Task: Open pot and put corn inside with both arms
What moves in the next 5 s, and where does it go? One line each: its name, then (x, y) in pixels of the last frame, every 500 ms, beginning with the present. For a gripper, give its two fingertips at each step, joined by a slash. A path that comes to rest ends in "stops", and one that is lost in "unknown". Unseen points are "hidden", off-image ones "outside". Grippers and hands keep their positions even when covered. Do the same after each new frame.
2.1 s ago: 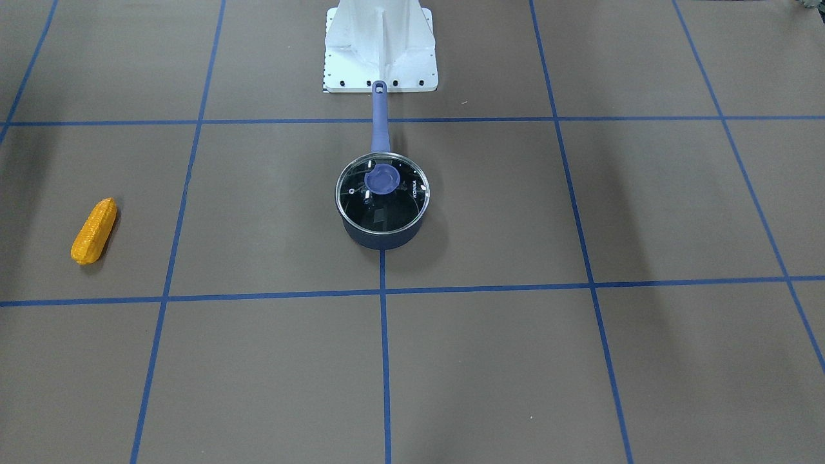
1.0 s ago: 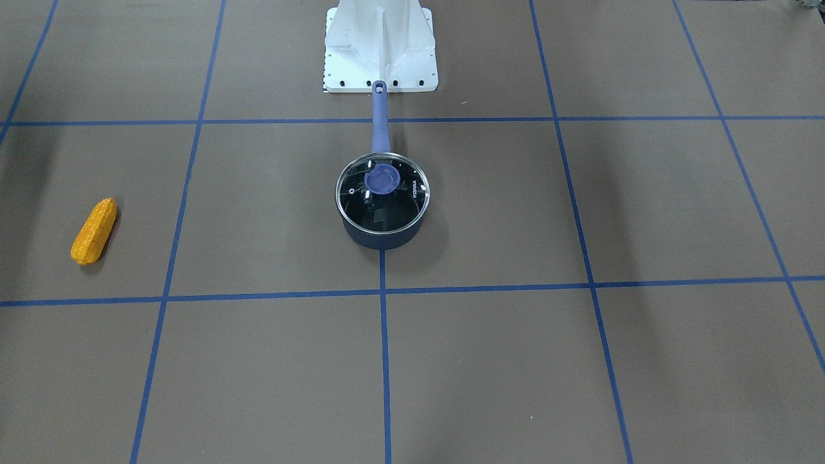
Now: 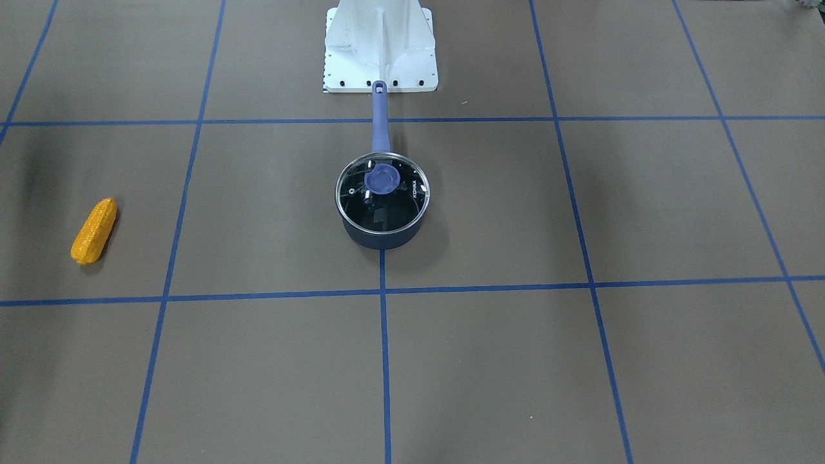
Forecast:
robot's left gripper: outside outside/(785, 231) (695, 207)/(651, 208) (581, 171)/(532, 173) (510, 151)/(462, 153) (476, 141)/(429, 142) (470, 138)/(423, 139) (469, 138)/(422, 139) (460, 143)/(412, 144) (433, 157)/(384, 160) (412, 175)/(362, 180)
robot's right gripper: outside (20, 247)/outside (54, 236)/(7, 237) (91, 233)/(46, 233) (103, 231)/(58, 231) (103, 233)/(59, 233) (109, 234)/(68, 235) (110, 238)/(85, 239) (117, 238)/(99, 239) (121, 243)/(104, 244) (118, 246)/(101, 247)

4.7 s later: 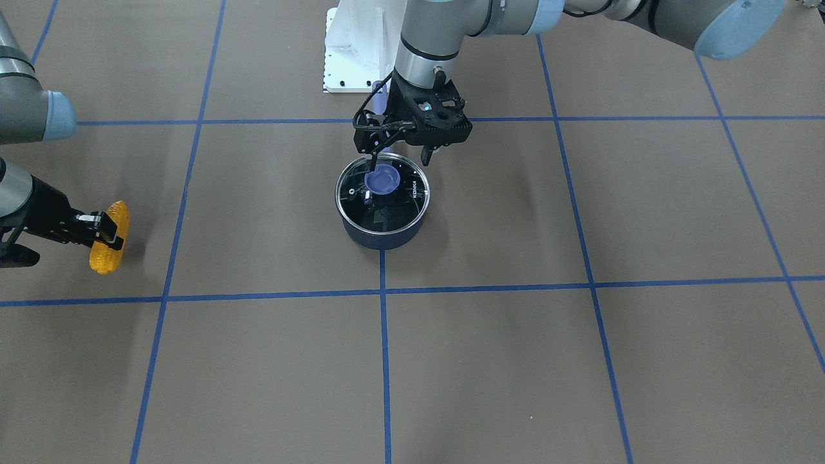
yellow corn cob: (110, 237) (107, 237) (104, 237) (102, 237) (101, 238) (101, 239) (101, 241) (101, 242) (165, 231) (266, 208) (339, 185)
glass lid with blue knob: (383, 192) (383, 192) (383, 192) (383, 192) (383, 192) (383, 191) (384, 187) (385, 183) (450, 180) (520, 196) (586, 206)
robot's left gripper: (423, 163)/(374, 167) (412, 178)/(363, 184) (415, 180)/(366, 186) (406, 181)/(359, 187) (407, 183)/(361, 189) (403, 185)/(364, 189) (400, 185)/(366, 189) (408, 173)/(374, 174) (467, 169)/(433, 166) (539, 192)/(506, 187) (609, 205)/(577, 197)
robot's right gripper: (120, 245)/(103, 246) (118, 246)/(101, 247) (115, 245)/(98, 247) (112, 246)/(95, 247) (111, 246)/(94, 247) (111, 246)/(94, 247) (111, 246)/(94, 247) (114, 250)/(96, 251) (175, 243)/(156, 242) (279, 220)/(261, 217) (350, 194)/(332, 191)

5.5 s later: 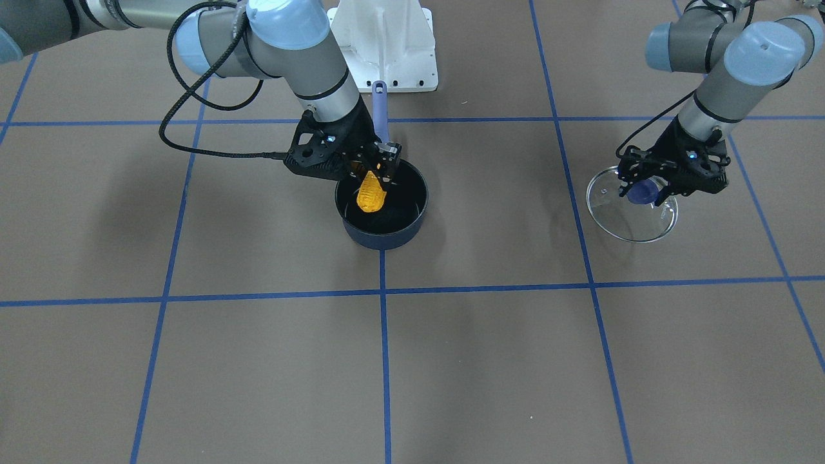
yellow corn cob: (376, 179) (380, 183) (383, 187) (382, 189) (380, 189) (378, 189) (385, 204) (392, 212) stops
glass lid with blue knob: (632, 204) (638, 208) (645, 212) stops
robot's left gripper: (652, 204)/(621, 195) (666, 210)/(636, 201) (668, 213)/(638, 205) (668, 218)/(637, 209) (669, 218)/(632, 206) (672, 215)/(631, 201) (682, 214)/(641, 199) (736, 217)/(693, 201) (810, 222)/(762, 204) outside/(812, 211) outside
robot's right gripper: (386, 188)/(367, 185) (394, 197)/(376, 194) (393, 198)/(375, 195) (392, 199)/(374, 195) (387, 199)/(369, 196) (386, 196)/(368, 193) (391, 199)/(347, 192) (303, 230)/(254, 228) (189, 254)/(134, 257) (56, 254)/outside outside

